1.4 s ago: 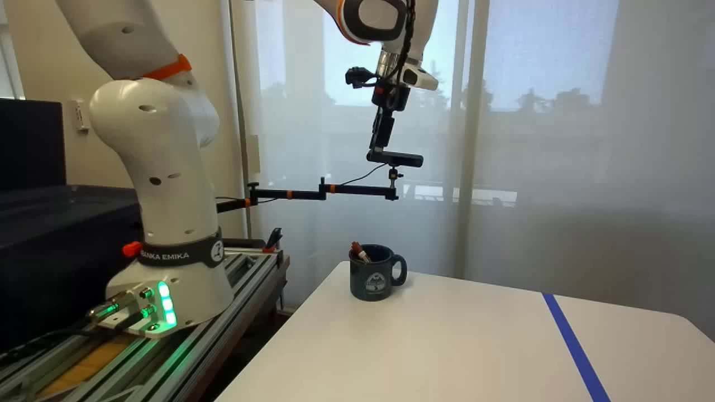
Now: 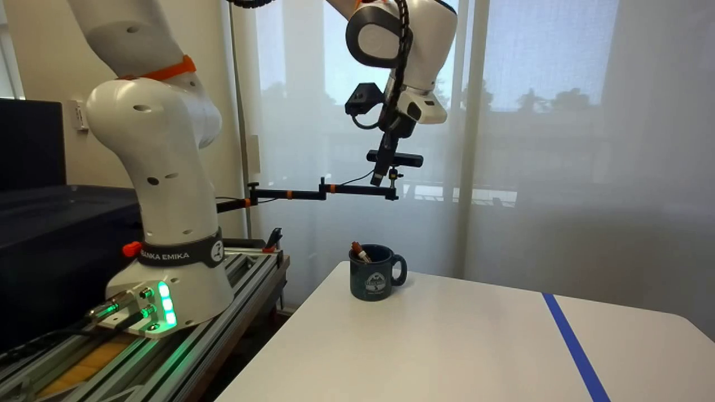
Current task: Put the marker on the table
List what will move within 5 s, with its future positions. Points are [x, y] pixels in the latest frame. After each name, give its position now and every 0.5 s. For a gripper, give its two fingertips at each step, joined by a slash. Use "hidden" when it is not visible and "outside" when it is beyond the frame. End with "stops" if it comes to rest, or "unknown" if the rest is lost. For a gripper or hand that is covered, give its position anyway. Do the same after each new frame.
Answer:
gripper: [375, 185]/[380, 166] [357, 205]/[368, 184] [345, 228]/[361, 206] [351, 246]/[367, 224] [355, 257]/[370, 236] [361, 255]/[372, 240] [366, 253]/[374, 240] [366, 255]/[372, 245] [365, 261]/[372, 251] [367, 264]/[373, 254] [370, 262]/[373, 258]

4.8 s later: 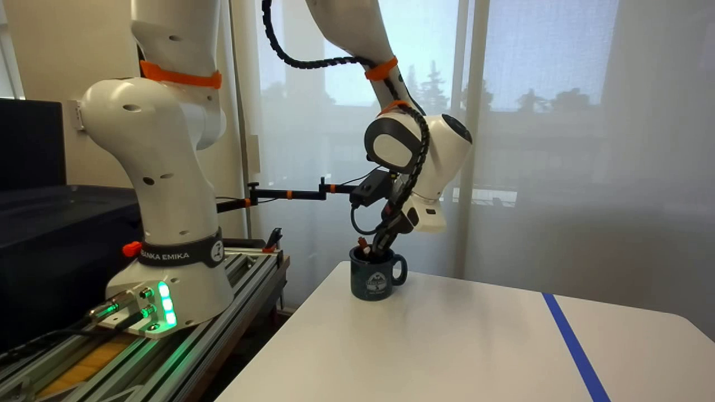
brown and white marker: [373, 260] [374, 248] [374, 229] [360, 231] [363, 266] [367, 302] [374, 332] [383, 339] [388, 342] stops
gripper: [369, 263]/[373, 257] [371, 259]/[374, 255] [371, 231]/[374, 227] [357, 230]/[361, 227] [329, 266]/[336, 265] [344, 303]/[353, 301] [366, 324]/[374, 321] [376, 327]/[384, 324] [371, 321]/[398, 312] [362, 296]/[396, 283] [335, 262]/[368, 254]

